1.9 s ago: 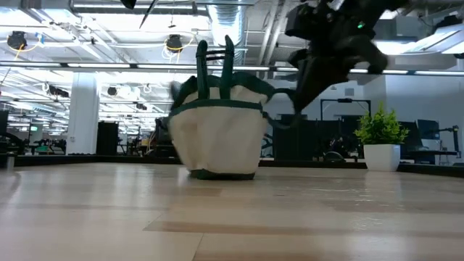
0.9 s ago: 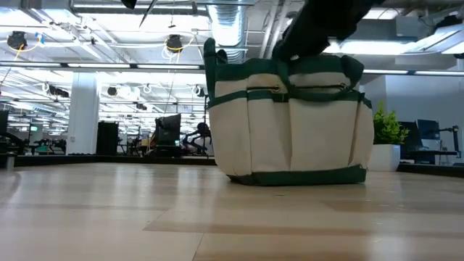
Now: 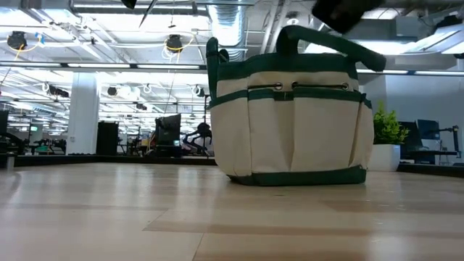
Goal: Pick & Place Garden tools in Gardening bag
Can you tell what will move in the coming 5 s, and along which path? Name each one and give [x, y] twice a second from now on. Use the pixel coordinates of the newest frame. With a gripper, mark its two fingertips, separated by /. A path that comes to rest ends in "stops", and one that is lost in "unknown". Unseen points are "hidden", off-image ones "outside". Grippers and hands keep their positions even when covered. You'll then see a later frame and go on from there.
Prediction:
beige and green gardening bag: [291, 117] [291, 117] [268, 119] [245, 121] [219, 122] [200, 124] [191, 127] stops
wooden-handled trowel: [153, 4] [153, 4] [153, 4] [153, 4] [153, 4] [153, 4] [153, 4] [153, 4] [164, 12] [177, 20] [188, 25]
robot's left gripper: outside outside outside outside outside outside outside outside outside [185, 20]/[185, 17] [192, 32]/[193, 28]
robot's right gripper: [356, 14]/[351, 19] [386, 103]/[386, 103] [362, 144]/[362, 144] [275, 174]/[275, 174] [222, 147]/[222, 147] [208, 135]/[208, 135] [186, 154]/[186, 154] [224, 99]/[224, 99] [258, 41]/[258, 41] [262, 20]/[262, 20] [246, 13]/[246, 10]

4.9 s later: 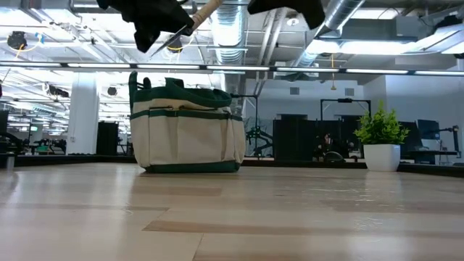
wooden-handled trowel: [188, 24] [186, 27] [183, 26] [183, 23] [190, 18] [194, 16] [198, 14] [214, 8] [244, 5] [261, 11] [267, 12]
robot's left gripper: [192, 30]/[192, 27] [192, 33]/[192, 29] [194, 45]/[195, 41] [188, 29]/[188, 24] [200, 22]/[200, 17] [200, 22]/[200, 15] [205, 15]/outside outside outside [197, 22]/[195, 16] [208, 15]/[206, 11]
robot's right gripper: [250, 10]/[250, 9] [238, 36]/[236, 20] [217, 15]/[216, 1] [223, 30]/[219, 14] [217, 32]/[214, 21] [220, 32]/[218, 27] [222, 27]/[221, 21] [238, 29]/[237, 25] [245, 21]/[245, 21] [251, 14]/[251, 15] [262, 23]/[260, 25]

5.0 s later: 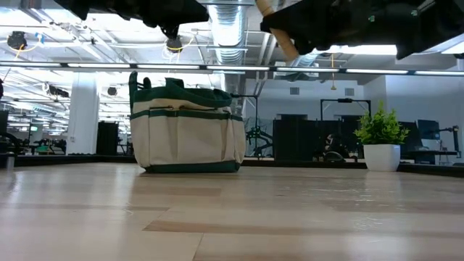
wooden-handled trowel: [267, 12] [266, 11] [260, 18] [259, 21] [258, 21] [258, 22] [257, 22] [249, 27] [227, 37] [195, 48] [187, 65]
robot's left gripper: [208, 15]/[206, 11] outside outside outside [243, 6]/outside outside outside outside [218, 8]/[218, 8] [193, 19]/[193, 19] [189, 40]/[189, 40]
robot's right gripper: [262, 23]/[260, 25] [262, 21]/[260, 24] [261, 32]/[259, 34] [260, 37]/[258, 38] [260, 37]/[258, 39] [259, 39]/[258, 41] [259, 40]/[258, 42] [260, 37]/[257, 43] [281, 23]/[273, 36] [288, 49]/[285, 55] [287, 54]/[287, 54]

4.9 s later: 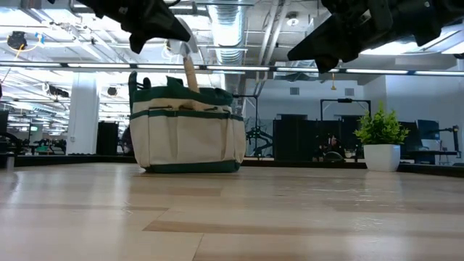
wooden-handled trowel: [188, 64] [186, 71] [191, 81] [198, 91] [201, 100] [200, 102] [204, 100] stops
robot's left gripper: [190, 36]/[190, 36] [188, 42]/[188, 42] [204, 77]/[204, 77] [208, 73]/[208, 73] [205, 83]/[205, 83] [202, 83]/[204, 83] [191, 36]/[197, 31] [191, 23]/[193, 18] [181, 3]/[181, 3] outside outside
robot's right gripper: [288, 54]/[287, 55] [287, 54]/[287, 54] [287, 54]/[287, 54] [287, 54]/[287, 54] [287, 54]/[287, 54] [287, 54]/[287, 54] [287, 54]/[287, 54] [287, 54]/[287, 54] [288, 36]/[288, 36] outside outside

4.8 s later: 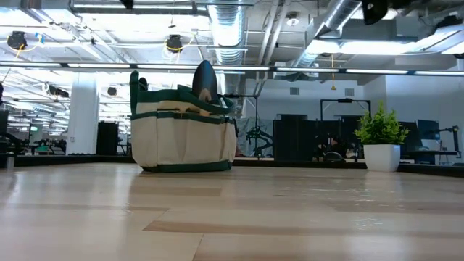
robot's left gripper: outside outside outside outside outside [117, 8]/[117, 8] [122, 22]/[122, 21] [122, 19]/[122, 18] [123, 29]/[123, 29] [126, 66]/[126, 65] [127, 65]/[126, 65]
robot's right gripper: outside outside outside outside outside [377, 36]/[377, 36] [376, 62]/[376, 62] [393, 53]/[393, 53] stops

